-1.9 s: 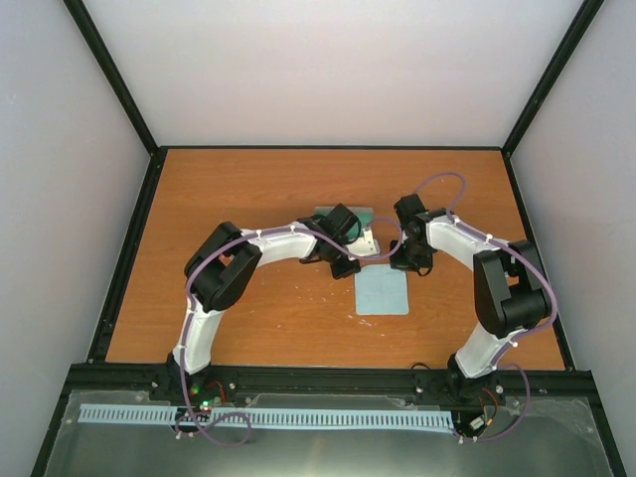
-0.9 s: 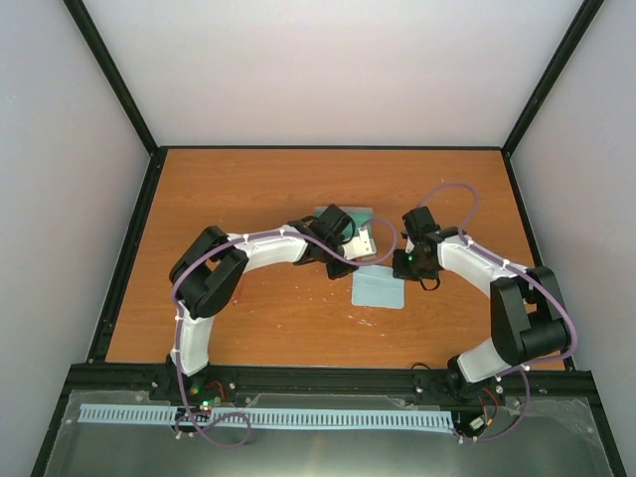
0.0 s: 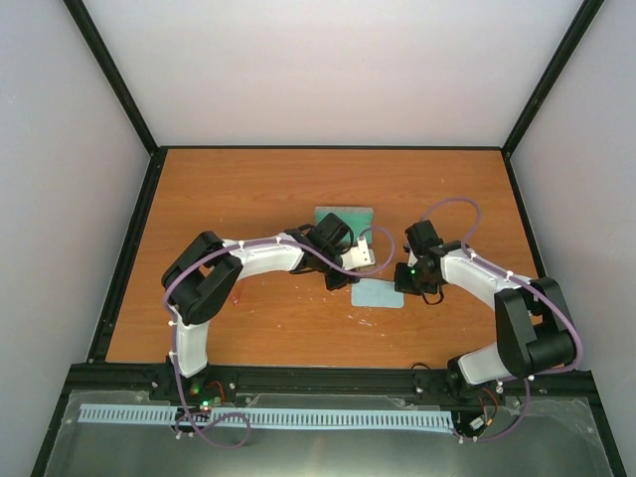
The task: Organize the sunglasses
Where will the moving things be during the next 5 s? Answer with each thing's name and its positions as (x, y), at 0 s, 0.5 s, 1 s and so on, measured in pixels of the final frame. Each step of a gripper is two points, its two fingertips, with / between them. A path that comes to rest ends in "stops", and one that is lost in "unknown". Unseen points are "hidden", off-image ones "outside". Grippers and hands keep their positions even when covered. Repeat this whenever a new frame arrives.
robot's left gripper: (358, 281)/(358, 281) (356, 289)/(356, 292) (351, 293)/(352, 296) (346, 273)/(347, 275) (361, 279)/(361, 279) (363, 293)/(363, 293) (363, 295)/(363, 295) (363, 290)/(363, 290) (359, 280)/(359, 280) (354, 278)/(357, 285) (353, 280)/(355, 284)
robot's right gripper: (402, 288)/(402, 288) (399, 294)/(403, 294) (402, 292)/(406, 293) (396, 291)/(397, 291) (389, 282)/(389, 282) (387, 282)/(387, 282) (383, 286)/(383, 287) (381, 301)/(382, 301) (387, 291)/(392, 292) (392, 284)/(408, 287) (391, 286)/(406, 288)

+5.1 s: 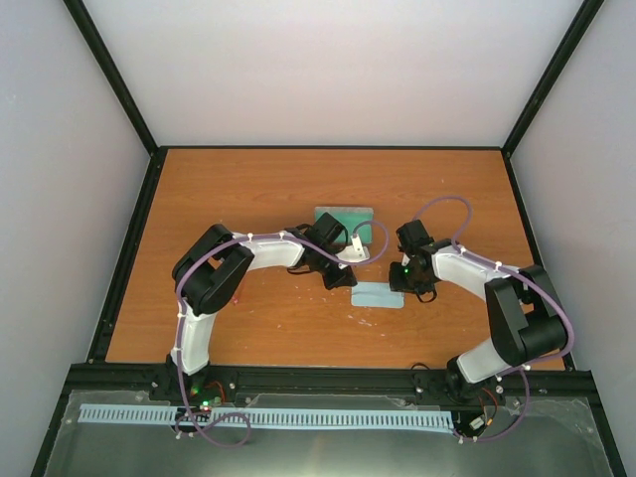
light blue cleaning cloth: (378, 295) (377, 294) (376, 292) (372, 283) (366, 272) (356, 259) (346, 246) (342, 236) stops
robot's left gripper: (354, 281)/(355, 284) (354, 283)/(354, 283) (353, 278)/(353, 278) (348, 272)/(348, 272) (342, 263)/(342, 263) (327, 248)/(327, 249) (320, 234)/(320, 235) (320, 227)/(320, 227) (321, 221)/(321, 221) stops
robot's right gripper: (392, 286)/(405, 288) (398, 285)/(399, 285) (398, 284)/(399, 284) (395, 273)/(396, 273) (390, 263)/(390, 263) (374, 247)/(375, 247) (366, 234)/(366, 234) (362, 227)/(362, 227) stops

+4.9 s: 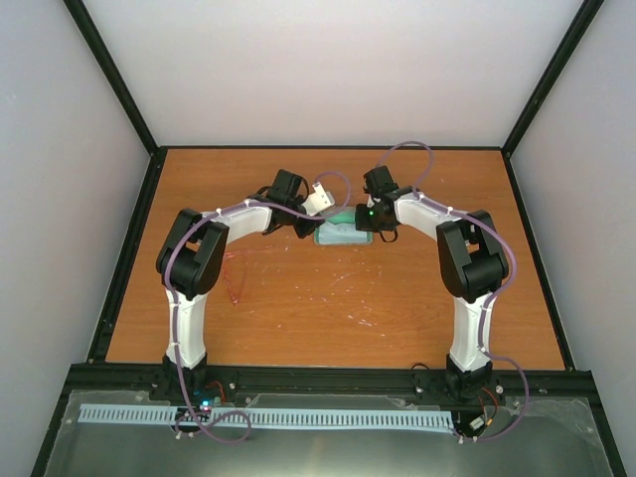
pink translucent sunglasses: (237, 272) (237, 272) (237, 272) (237, 272) (237, 272) (237, 272) (237, 272) (237, 272) (237, 272) (251, 271) (260, 273)
robot's left gripper: (321, 221)/(322, 221) (320, 221)/(320, 221) (317, 219)/(321, 225) (307, 213)/(320, 232) (250, 195)/(263, 210) (181, 241)/(199, 253) (167, 240)/(189, 248) (169, 238)/(188, 243) (210, 271)/(213, 273) (231, 268)/(235, 270) (238, 250)/(245, 254)
robot's right gripper: (363, 225)/(363, 226) (362, 226)/(363, 226) (360, 225)/(365, 226) (365, 222)/(378, 224) (342, 203)/(356, 201) (263, 238)/(275, 227) (226, 284)/(240, 273) (232, 287)/(244, 280) (267, 252)/(271, 251) (270, 228)/(281, 224) (264, 233)/(271, 230)

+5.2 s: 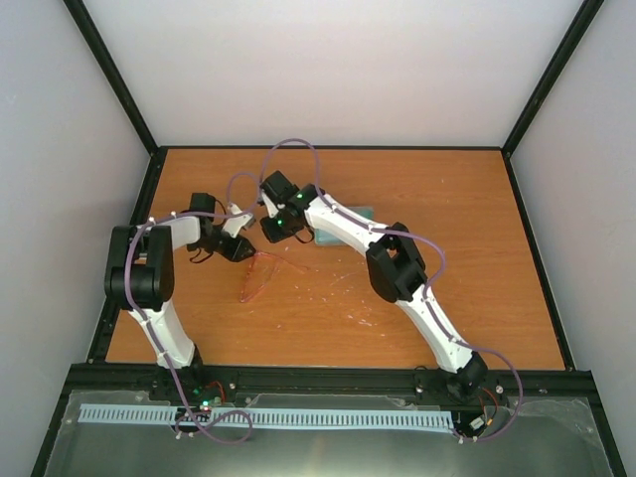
pink translucent sunglasses: (263, 273) (268, 283) (270, 289) (270, 289) (270, 289) (270, 289) (269, 290) (266, 290) (280, 248) (297, 216) (302, 210)
robot's left gripper: (250, 250)/(256, 254) (276, 259)/(281, 264) (205, 195)/(226, 201) (162, 210)/(184, 215) (164, 220)/(186, 224) (166, 222)/(187, 226) (168, 224)/(188, 228) (171, 226)/(190, 230) (198, 205)/(204, 208) (257, 188)/(259, 191) (288, 193)/(289, 196)
robot's right gripper: (267, 238)/(272, 236) (299, 245)/(308, 241) (283, 273)/(292, 257) (261, 303)/(261, 280) (259, 297)/(257, 277) (261, 288)/(259, 270) (260, 294)/(257, 280) (259, 290)/(258, 286) (258, 245)/(259, 242) (300, 221)/(302, 221) (294, 212)/(296, 212)

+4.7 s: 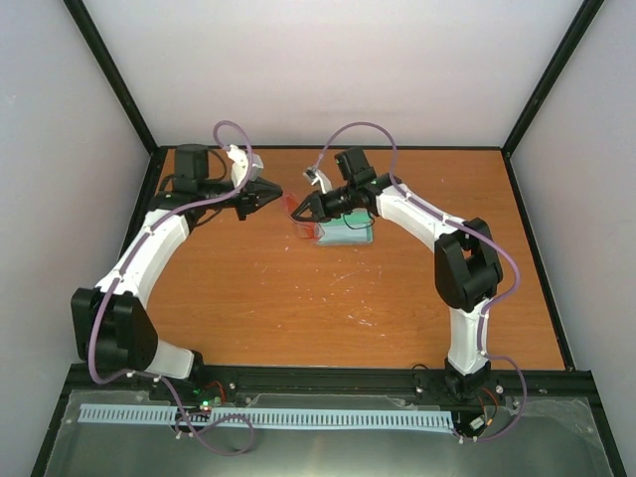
pink translucent sunglasses: (302, 218) (302, 204) (306, 195) (330, 194) (338, 178) (333, 184) (331, 196) (334, 207) (345, 204) stops
robot's left gripper: (281, 190)/(282, 193) (290, 190)/(291, 194) (315, 202)/(315, 205) (281, 161)/(291, 176) (298, 192)/(299, 196) (310, 196)/(310, 201) (319, 180)/(319, 185) (324, 180)/(324, 185) (304, 157)/(306, 170) (321, 173)/(318, 181) (329, 183)/(324, 190)
robot's right gripper: (293, 218)/(295, 218) (295, 202)/(297, 202) (296, 190)/(298, 191) (325, 191)/(328, 192) (333, 174)/(336, 175) (329, 183)/(331, 184) (321, 190)/(323, 190) (322, 208)/(324, 208) (341, 203)/(343, 204) (338, 201)/(339, 201) (338, 199)/(339, 199)

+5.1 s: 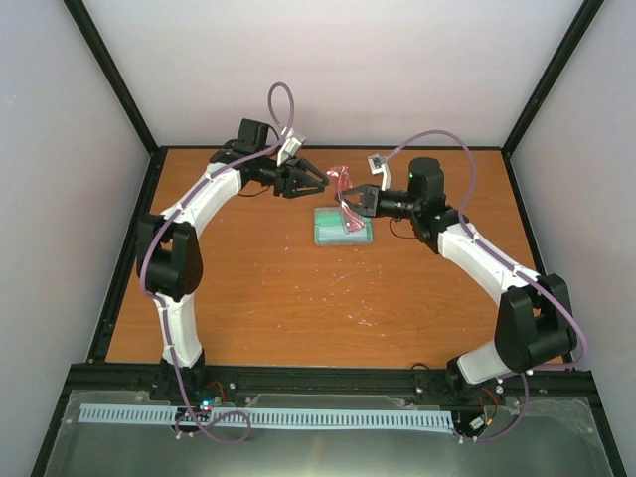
robot's right gripper: (336, 197)/(337, 197) (331, 198)/(333, 198) (328, 203)/(329, 202) (333, 200)/(334, 200) (332, 197)/(333, 197) (332, 198)/(333, 198) (330, 198)/(336, 198) (337, 196)/(344, 195) (355, 206)/(370, 195) (348, 227)/(366, 205) (341, 223)/(355, 203)

